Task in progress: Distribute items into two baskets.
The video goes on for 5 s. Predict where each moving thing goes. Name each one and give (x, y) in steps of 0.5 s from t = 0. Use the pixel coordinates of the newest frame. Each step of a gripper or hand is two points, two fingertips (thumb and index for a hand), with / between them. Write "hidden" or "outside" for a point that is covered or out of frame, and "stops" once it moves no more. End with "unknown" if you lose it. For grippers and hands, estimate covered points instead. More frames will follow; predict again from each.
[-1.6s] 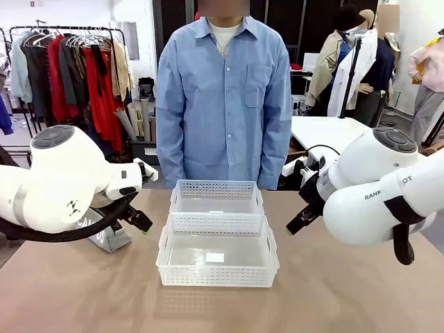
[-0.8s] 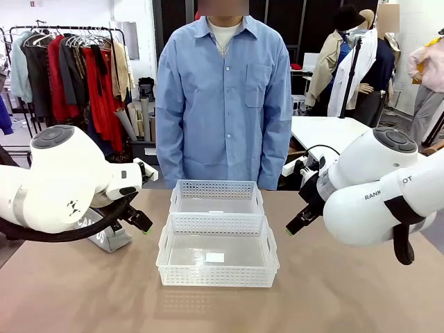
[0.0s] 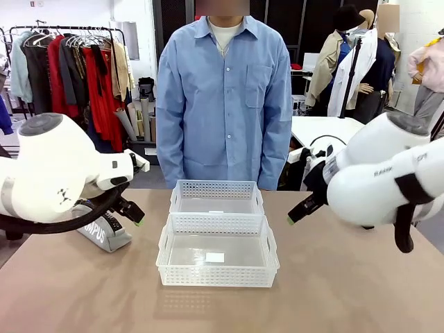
hand on the left: outside outside outside outside outside (145, 139)/(117, 133) (142, 182)/(113, 189) (142, 179)/(113, 187) (143, 178)/(115, 186) (144, 177)/(117, 185) (147, 175)/(120, 182)
robot's left gripper: (139, 223)/(115, 209) (106, 190)/(82, 182) (63, 167)/(41, 168) (58, 145)/(37, 151) (48, 142)/(30, 148) (48, 144)/(31, 148) (48, 144)/(31, 149) (48, 145)/(31, 149) (48, 145)/(31, 149) (68, 152)/(46, 156) (87, 164)/(57, 169)
robot's right gripper: (312, 208)/(290, 220) (330, 181)/(308, 189) (365, 167)/(346, 168) (401, 159)/(385, 155) (431, 159)/(417, 152) (439, 160)/(426, 152) stops

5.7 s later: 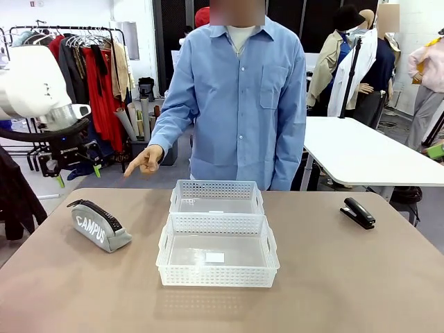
gray CAMPUS pencil case: (99, 227) (99, 227) (99, 227) (99, 227) (99, 227) (100, 227) (101, 228) (99, 225) (86, 213) (67, 193) (56, 173)
hand on the left: (153, 170)/(125, 176) (154, 169)/(127, 175) (155, 168)/(129, 174) (156, 168)/(130, 173) (156, 168)/(130, 173) (156, 167)/(130, 172) (156, 166)/(129, 172) (157, 164)/(132, 169) (173, 164)/(161, 169) (195, 169)/(198, 173) outside
robot's left gripper: (96, 177)/(63, 186) (103, 190)/(70, 199) (105, 204)/(74, 214) (109, 214)/(79, 224) (109, 218)/(81, 230) (106, 223)/(90, 229) (99, 227)/(97, 228) (98, 226)/(96, 227) (88, 212)/(86, 212) (64, 186)/(62, 186) (48, 156)/(46, 156)

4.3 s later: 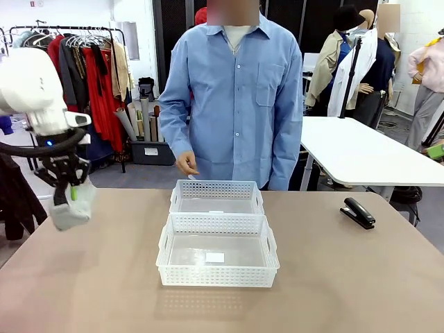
gray CAMPUS pencil case: (71, 201) (60, 181) (49, 161) (47, 158) (48, 158) (48, 158) (48, 158) (48, 158) (48, 158) (50, 160) (54, 169)
hand on the left: (195, 169)/(198, 173) outside outside outside (206, 182)/(203, 190) (227, 137)/(223, 138) (235, 131)/(224, 135) (229, 145)/(215, 152) (225, 145)/(211, 153) (225, 147)/(211, 154) (227, 148)/(214, 156)
robot's left gripper: (74, 201)/(72, 201) (51, 164)/(49, 164) (48, 156)/(47, 156) (50, 158)/(49, 158) (50, 158)/(49, 158) (50, 158)/(49, 158) (50, 158)/(49, 158) (50, 158)/(49, 158) (50, 158)/(49, 158) (53, 158)/(52, 157) (57, 170)/(56, 170)

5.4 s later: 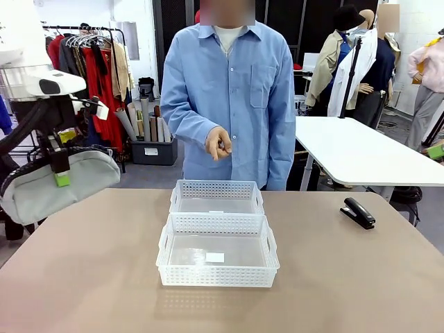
gray CAMPUS pencil case: (59, 184) (78, 191) (97, 199) (113, 205) (119, 209) (124, 212) (119, 214) (72, 208) (51, 205) stops
hand on the left: (230, 151)/(216, 160) (229, 152)/(215, 161) (228, 153)/(215, 162) (229, 148)/(216, 155) (234, 123)/(220, 114) (239, 98)/(224, 74) (242, 79)/(226, 43) (235, 84)/(220, 52) (234, 87)/(220, 56) (233, 100)/(224, 76) (230, 122)/(222, 113)
robot's left gripper: (63, 184)/(62, 183) (84, 184)/(84, 183) (97, 197)/(98, 196) (119, 208)/(119, 207) (137, 220)/(138, 219) (155, 230)/(156, 229) (103, 208)/(103, 207) (52, 206)/(53, 205) stops

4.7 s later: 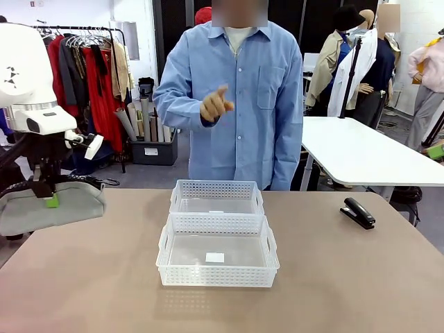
gray CAMPUS pencil case: (51, 205) (51, 205) (51, 205) (51, 205) (72, 195) (98, 184) (129, 174) (154, 171) (176, 176) (191, 180) (204, 182)
hand on the left: (232, 107)/(226, 86) (228, 132)/(219, 131) (224, 152)/(213, 167) (222, 152)/(212, 167) (223, 152)/(214, 168) (225, 152)/(215, 168) (228, 153)/(217, 169) (230, 153)/(218, 169) stops
robot's left gripper: (52, 207)/(53, 205) (52, 207)/(53, 205) (52, 207)/(53, 205) (52, 207)/(53, 205) (60, 203)/(61, 201) (97, 184)/(98, 183) (131, 177)/(132, 176) (154, 172)/(155, 171) (180, 179)/(181, 178) (193, 181)/(193, 180) (208, 180)/(208, 179)

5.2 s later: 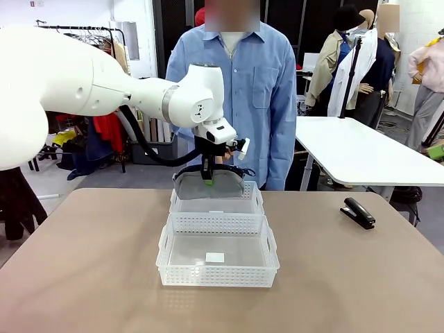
gray CAMPUS pencil case: (209, 183) (215, 190) (215, 201) (217, 206) stops
hand on the left: (232, 153)/(221, 169) (232, 153)/(221, 169) outside outside (212, 176)/(207, 186) outside outside outside outside outside outside
robot's left gripper: (210, 183)/(210, 182) (217, 189)/(217, 188) (216, 202)/(216, 201) (219, 209)/(219, 208) (220, 208)/(221, 207) (219, 210)/(221, 205) (212, 205)/(218, 192) (208, 192)/(215, 177) (207, 193)/(214, 178) (207, 193)/(214, 178) (205, 189)/(211, 174)

